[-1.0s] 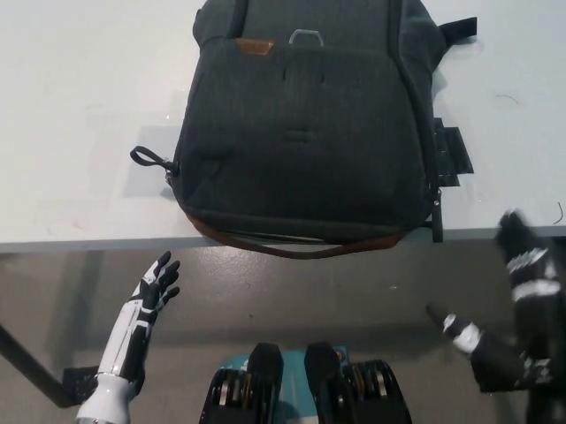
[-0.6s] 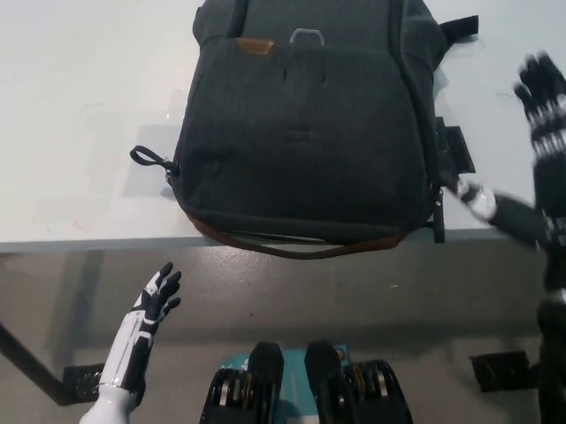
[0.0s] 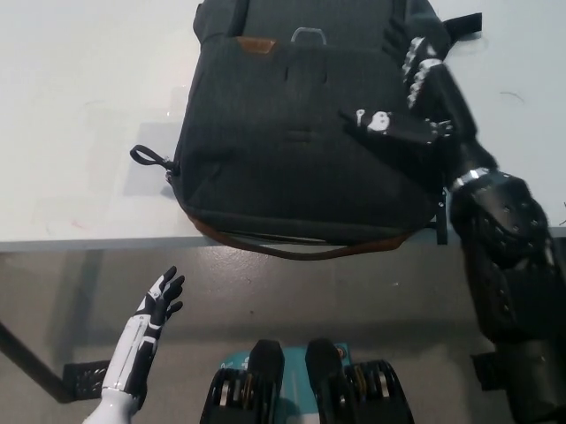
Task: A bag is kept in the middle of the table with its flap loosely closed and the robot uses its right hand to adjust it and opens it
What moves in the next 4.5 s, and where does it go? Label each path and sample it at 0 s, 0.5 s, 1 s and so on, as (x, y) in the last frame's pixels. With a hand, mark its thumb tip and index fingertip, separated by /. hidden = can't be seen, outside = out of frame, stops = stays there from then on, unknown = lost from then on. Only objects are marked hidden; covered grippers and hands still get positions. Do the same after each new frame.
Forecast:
dark grey backpack: (312, 122) (305, 124) (305, 124) (306, 126) (308, 131) (303, 146) (300, 168) (303, 194) (337, 198) (340, 198)
left hand: (160, 299)/(174, 268) (160, 295)/(174, 263) (160, 289)/(174, 257) (160, 283)/(174, 251) (160, 283)/(174, 251) (160, 270)/(173, 239) (159, 257)/(173, 228) (156, 247)/(175, 223) (125, 235)/(140, 202) (124, 237)/(139, 204)
right hand: (340, 113)/(394, 19) (333, 109)/(365, 42) (353, 97)/(351, 68) (377, 124)/(360, 94) (384, 201)/(371, 164) (359, 344)/(342, 253) (347, 419)/(329, 308) (356, 409)/(344, 313) (424, 357)/(446, 259) (467, 309)/(538, 216)

